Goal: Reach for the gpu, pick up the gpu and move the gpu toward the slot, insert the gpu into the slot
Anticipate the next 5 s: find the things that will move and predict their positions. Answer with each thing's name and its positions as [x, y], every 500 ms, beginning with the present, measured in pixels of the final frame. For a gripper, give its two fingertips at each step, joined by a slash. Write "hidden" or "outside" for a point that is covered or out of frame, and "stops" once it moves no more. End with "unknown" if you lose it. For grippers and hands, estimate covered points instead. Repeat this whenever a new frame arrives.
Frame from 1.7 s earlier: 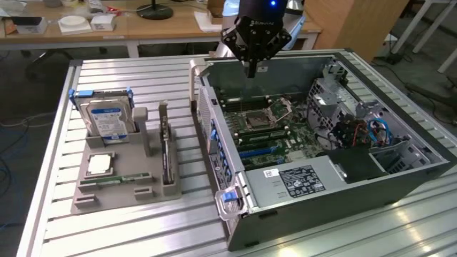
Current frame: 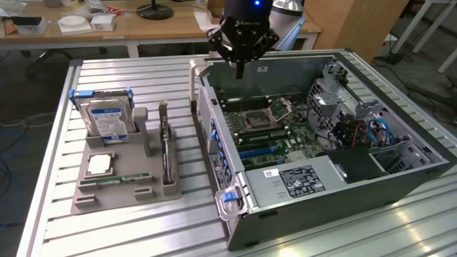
gripper: [237, 77]/[237, 77] [231, 78]/[231, 78] [224, 78]/[224, 78] [218, 79]/[217, 79] [211, 80]/[211, 80] [204, 80]/[204, 80] [197, 81]/[196, 81] [189, 82]/[189, 82] [182, 82]/[182, 82] [175, 83]/[174, 83] [167, 84]/[167, 84]

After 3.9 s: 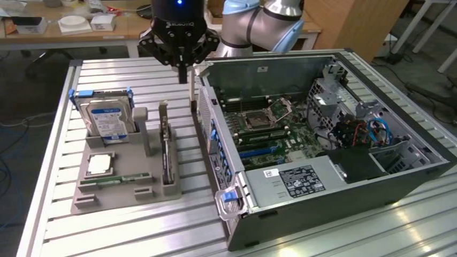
gripper: [183, 82]/[183, 82] [176, 83]/[176, 83] [169, 84]/[169, 84] [162, 84]/[162, 84] [157, 85]/[157, 85] [156, 85]/[156, 85] [156, 85]/[156, 85] [156, 85]/[156, 85] [161, 85]/[150, 85] [166, 84]/[145, 85] [171, 82]/[140, 84]

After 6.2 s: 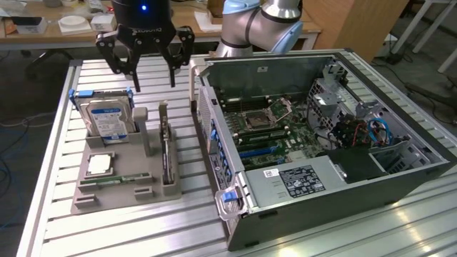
gripper: [171, 86]/[139, 90] [171, 90]/[140, 94] [172, 92]/[140, 97] [172, 96]/[141, 99] [173, 100]/[141, 103] [172, 104]/[142, 107] [173, 108]/[142, 110] [173, 112]/[143, 114] [173, 115]/[143, 117] [173, 119]/[144, 120] [173, 123]/[144, 124]

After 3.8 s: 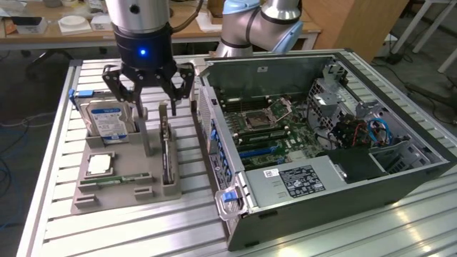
gripper: [173, 114]/[143, 116] [173, 118]/[144, 119] [173, 121]/[144, 122] [173, 125]/[145, 126] [173, 129]/[145, 130] [174, 135]/[146, 136] [174, 137]/[146, 139] [174, 139]/[146, 142] [174, 142]/[147, 145] [175, 145]/[148, 148] [175, 148]/[148, 151]

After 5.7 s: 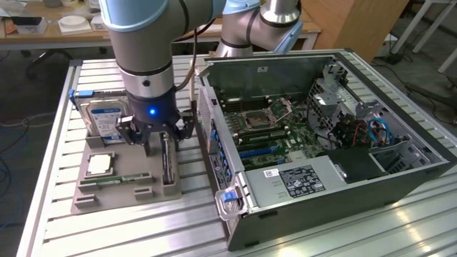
gripper: [176, 150]/[150, 153] [177, 151]/[150, 154] [177, 152]/[151, 155] [177, 152]/[151, 155] [175, 153]/[153, 155] [170, 154]/[159, 155] stops

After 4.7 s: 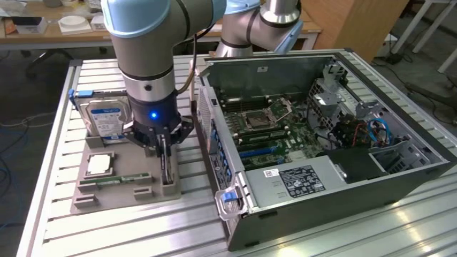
graphics card: [165, 148] [165, 147] [164, 146] [164, 145] [164, 144] [164, 143] [163, 142] [163, 140] [162, 138] [162, 136] [162, 135]
gripper: [168, 154]/[160, 155] [168, 152]/[160, 153] [168, 150]/[160, 151] [168, 150]/[160, 150] [167, 149]/[160, 150] [167, 148]/[159, 149] [167, 147]/[159, 147] [167, 145]/[159, 146] [167, 143]/[159, 144] stops

